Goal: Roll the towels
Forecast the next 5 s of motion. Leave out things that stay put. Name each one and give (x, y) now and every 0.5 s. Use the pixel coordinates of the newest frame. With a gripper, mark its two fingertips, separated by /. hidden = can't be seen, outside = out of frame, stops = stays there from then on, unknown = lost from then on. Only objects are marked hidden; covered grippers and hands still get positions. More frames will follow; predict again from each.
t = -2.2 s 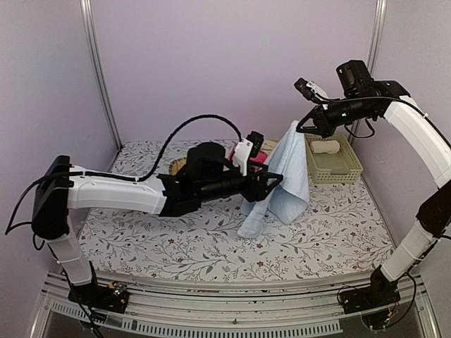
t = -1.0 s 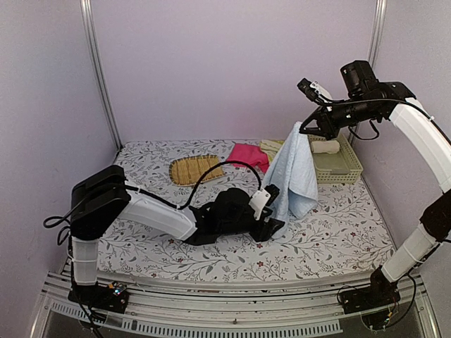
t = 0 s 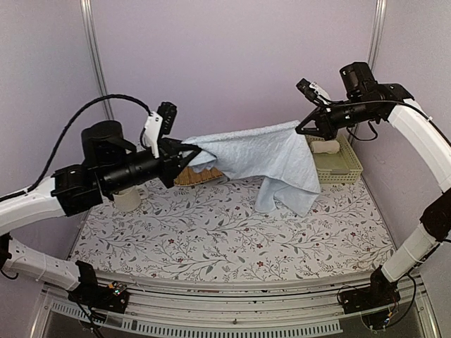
light blue towel: (268, 161) (256, 200) (244, 240) (252, 242) (262, 242) (262, 242) (260, 238) (249, 215) (238, 192) (245, 179) (253, 211)
robot's left gripper: (199, 147)/(199, 147) (118, 63)/(118, 63) (300, 175)/(300, 175) (287, 198)/(298, 200) (233, 222)/(244, 230) (210, 261)/(222, 273) (185, 288)/(197, 299) (200, 294)/(206, 298) (186, 221)/(186, 221) (142, 184)/(142, 184) (158, 204)/(158, 204)
robot's right gripper: (296, 131)/(296, 130) (256, 108)/(255, 107) (330, 159)/(333, 158) (333, 183)/(336, 176) (330, 188)/(334, 185) (318, 188)/(319, 187) (319, 177)/(320, 177) (318, 175)/(319, 175) (320, 152)/(321, 152) (344, 127)/(344, 126) (336, 178)/(336, 178)

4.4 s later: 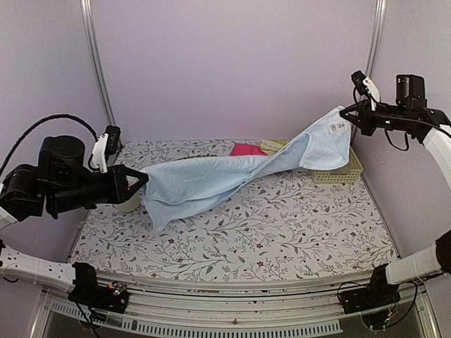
light blue towel: (243, 171) (251, 202) (259, 233) (259, 234) (259, 234) (258, 233) (257, 231) (252, 215) (246, 199) (245, 207) (245, 214)
robot's left gripper: (148, 178)/(148, 178) (151, 210)/(151, 210) (167, 195)/(174, 194) (152, 215)/(162, 213) (151, 225)/(159, 222) (155, 226)/(159, 225) (154, 208)/(154, 208) (146, 173)/(147, 173) (151, 171)/(152, 171) (151, 199)/(151, 199) (154, 220)/(154, 220)
robot's right gripper: (340, 113)/(341, 113) (337, 178)/(337, 177) (329, 174)/(329, 174) (328, 175)/(329, 175) (328, 175)/(328, 175) (327, 177)/(327, 176) (327, 176)/(328, 176) (335, 145)/(336, 145) (332, 154)/(332, 154) (336, 171)/(337, 170) (337, 192)/(337, 191)

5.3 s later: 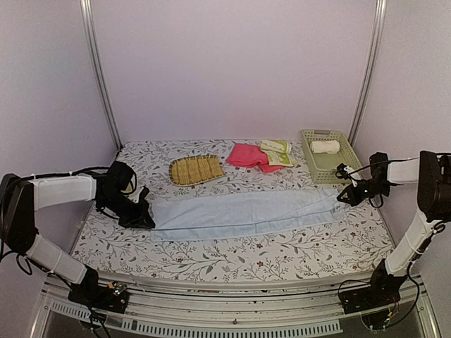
light blue towel: (245, 215) (245, 215) (246, 215) (247, 215) (247, 216) (249, 217) (257, 223) (261, 226) (264, 225) (264, 225) (260, 225)
robot's left gripper: (154, 227)/(154, 227) (154, 231)/(155, 231) (155, 237)/(156, 237) (147, 225)/(154, 223) (163, 218)/(167, 217) (160, 231)/(165, 230) (158, 242)/(162, 242) (163, 233)/(168, 232) stops
robot's right gripper: (339, 198)/(339, 197) (342, 194)/(343, 193) (346, 201)/(348, 199) (347, 203)/(352, 194) (337, 191)/(340, 189) (338, 211)/(342, 209) (351, 216)/(356, 214) (352, 211)/(359, 210) (353, 213)/(358, 211) (362, 208)/(362, 208) (348, 187)/(349, 187)

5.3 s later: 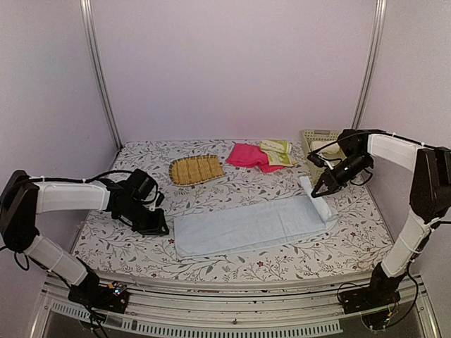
light blue towel: (256, 225) (246, 227) (236, 228) (232, 229) (231, 229) (230, 230) (229, 230) (229, 231) (230, 231) (234, 231) (235, 232)
robot's left gripper: (163, 233)/(169, 233) (162, 238)/(168, 238) (164, 241)/(169, 240) (171, 241)/(173, 240) (172, 241)/(174, 240) (173, 241)/(175, 240) (162, 227)/(165, 226) (201, 220)/(202, 220) (188, 249)/(188, 249) (200, 213)/(200, 213) (215, 189)/(217, 189)
robot's right gripper: (313, 195)/(314, 195) (265, 204)/(265, 204) (222, 214)/(223, 214) (199, 221)/(199, 221) (189, 227)/(189, 227) (181, 228)/(183, 229) (195, 221)/(200, 222) (252, 199)/(256, 197) (256, 214)/(259, 211) (267, 235)/(269, 232) (267, 248)/(267, 244)

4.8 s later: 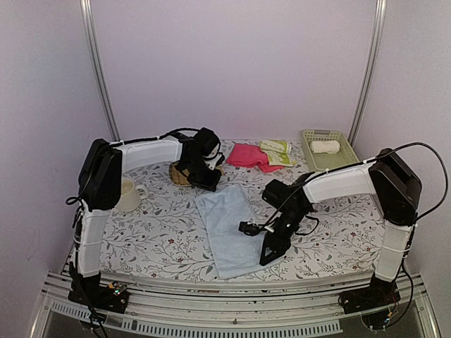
robot's left gripper: (214, 191)/(215, 191) (219, 190)/(224, 191) (239, 196)/(243, 197) (230, 186)/(239, 188) (211, 196)/(218, 195) (217, 199)/(223, 197) (220, 193)/(220, 193) (213, 195)/(216, 194) (213, 175)/(222, 179) (205, 218)/(215, 231) (214, 245)/(221, 260)
robot's right gripper: (262, 263)/(263, 259) (281, 207)/(283, 202) (296, 179)/(308, 166) (283, 187)/(288, 182) (256, 199)/(260, 195) (254, 208)/(258, 204) (254, 208)/(258, 205) (253, 209)/(257, 205) (272, 206)/(273, 196) (276, 263)/(272, 248) (268, 274)/(264, 262)

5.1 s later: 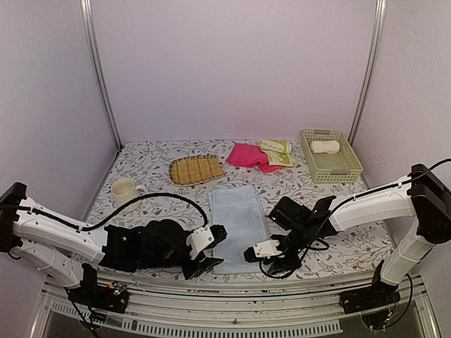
robot's left gripper: (215, 246)/(222, 261) (223, 256)/(228, 270) (237, 263)/(241, 277) (239, 265)/(241, 273) (238, 267)/(239, 268) (237, 261)/(237, 261) (235, 265)/(235, 265) (237, 264)/(237, 264) (238, 264)/(238, 264) (238, 263)/(238, 263) (219, 257)/(224, 262)
robot's right gripper: (268, 274)/(265, 264) (268, 267)/(268, 266) (270, 266)/(270, 265) (271, 268)/(271, 267) (271, 268)/(271, 267) (271, 261)/(270, 261) (273, 245)/(272, 242) (271, 268)/(269, 257) (262, 266)/(260, 254) (260, 266)/(259, 264) (258, 264)/(258, 263)

